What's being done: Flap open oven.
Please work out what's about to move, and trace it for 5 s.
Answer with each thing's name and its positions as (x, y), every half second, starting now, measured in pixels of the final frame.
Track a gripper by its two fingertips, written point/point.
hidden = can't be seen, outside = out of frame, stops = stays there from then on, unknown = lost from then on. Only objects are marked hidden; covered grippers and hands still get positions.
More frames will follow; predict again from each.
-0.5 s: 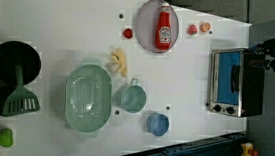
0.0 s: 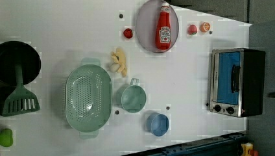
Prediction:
blue toaster oven door: (228, 78) (228, 78) (228, 78) (228, 78) (228, 78) (228, 78) (228, 78) (228, 78) (228, 78) (225, 78) (218, 78)
black robot gripper: outside outside (254, 99)/(254, 102) (255, 88)/(255, 90) (252, 84)/(252, 86) (248, 82)/(248, 85) (243, 81)/(243, 83) (237, 79)/(237, 82) (234, 78)/(234, 81) (228, 78)/(228, 81) (212, 76)/(212, 79)

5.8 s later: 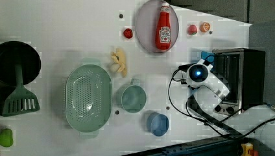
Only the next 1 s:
black robot gripper: (190, 78)/(190, 81) (190, 75)/(190, 79) (192, 67)/(192, 71)

